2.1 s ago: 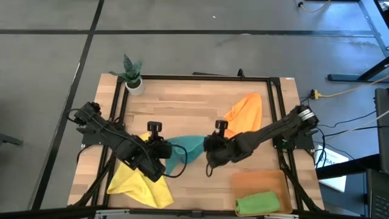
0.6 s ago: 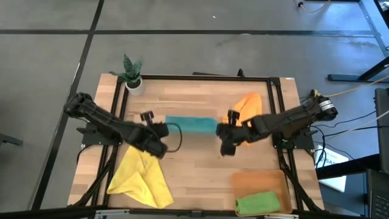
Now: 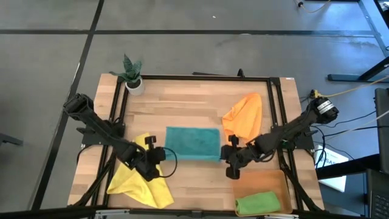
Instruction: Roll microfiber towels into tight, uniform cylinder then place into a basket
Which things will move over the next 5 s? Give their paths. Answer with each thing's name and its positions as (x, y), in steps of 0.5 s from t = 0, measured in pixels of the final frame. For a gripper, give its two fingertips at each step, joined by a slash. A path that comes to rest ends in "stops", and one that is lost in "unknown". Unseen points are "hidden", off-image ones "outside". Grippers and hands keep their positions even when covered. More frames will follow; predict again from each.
robot's left gripper: (164, 156)/(164, 156) (166, 153)/(166, 153) (169, 141)/(169, 141) (170, 137)/(170, 137) (171, 132)/(171, 132) (172, 132)/(172, 132) (172, 127)/(173, 130) (172, 136)/(173, 139) (173, 143)/(174, 145) (174, 146)/(175, 149) (177, 155)/(177, 157)
robot's right gripper: (220, 159)/(220, 158) (222, 157)/(222, 156) (219, 143)/(219, 143) (219, 136)/(219, 136) (219, 131)/(219, 131) (218, 134)/(219, 133) (217, 134)/(220, 128) (211, 149)/(213, 142) (215, 144)/(218, 138) (213, 147)/(216, 141) (213, 143)/(216, 137)

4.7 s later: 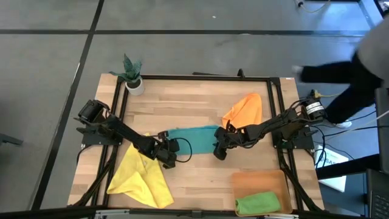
robot's left gripper: (174, 148)/(175, 151) (179, 160)/(179, 163) (181, 160)/(181, 163) (174, 149)/(174, 152) (169, 151)/(169, 154) (174, 161)/(174, 164) (176, 153)/(176, 156) (175, 152)/(176, 155) (175, 157)/(175, 160) (178, 159)/(178, 163) (175, 161)/(175, 165)
robot's right gripper: (213, 145)/(216, 139) (212, 140)/(216, 135) (206, 136)/(209, 130) (204, 154)/(205, 147) (206, 151)/(208, 145) (206, 141)/(209, 135) (200, 148)/(202, 141) (197, 157)/(197, 150) (198, 153)/(199, 146) (198, 149)/(199, 142) (200, 158)/(199, 151)

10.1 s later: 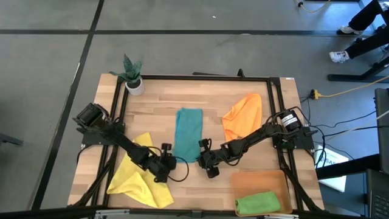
teal microfiber towel: (188, 136) (188, 136) (188, 136) (188, 136) (187, 136) (188, 136) (189, 135) (189, 132) (189, 129) stops
robot's left gripper: (176, 161)/(175, 165) (176, 158)/(175, 162) (176, 158)/(175, 162) (176, 159)/(175, 163) (176, 160)/(175, 163) (174, 160)/(174, 160) (175, 162)/(175, 162) (175, 157)/(175, 157) (178, 151)/(178, 151) (179, 144)/(179, 144) (179, 141)/(179, 141)
robot's right gripper: (197, 159)/(197, 159) (197, 159)/(197, 159) (197, 159)/(197, 158) (197, 159)/(197, 159) (197, 159)/(197, 159) (196, 159)/(196, 159) (197, 162)/(196, 162) (197, 155)/(197, 155) (199, 146)/(199, 145) (201, 139)/(201, 138) (202, 136)/(202, 136)

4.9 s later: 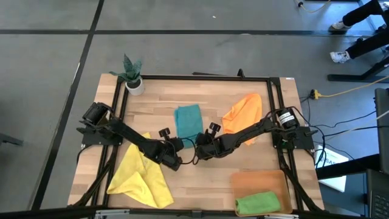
teal microfiber towel: (189, 127) (189, 127) (188, 130) (188, 143) (189, 145) stops
robot's left gripper: (179, 142)/(179, 142) (178, 140)/(178, 140) (177, 148)/(177, 148) (174, 160)/(174, 160) stops
robot's right gripper: (202, 136)/(202, 136) (203, 136)/(203, 136) (202, 143)/(202, 142) (201, 159)/(201, 158) (199, 162)/(200, 161) (199, 163)/(200, 160) (198, 163)/(199, 159) (198, 163)/(199, 160) (199, 162)/(200, 155) (192, 170)/(192, 163) (195, 164)/(196, 157)

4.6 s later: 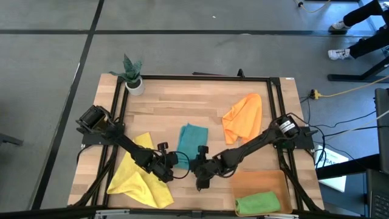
robot's left gripper: (175, 161)/(175, 161) (175, 161)/(175, 161) (176, 159)/(177, 160) (174, 157)/(175, 161) (175, 167)/(174, 170) (176, 164)/(176, 167) stops

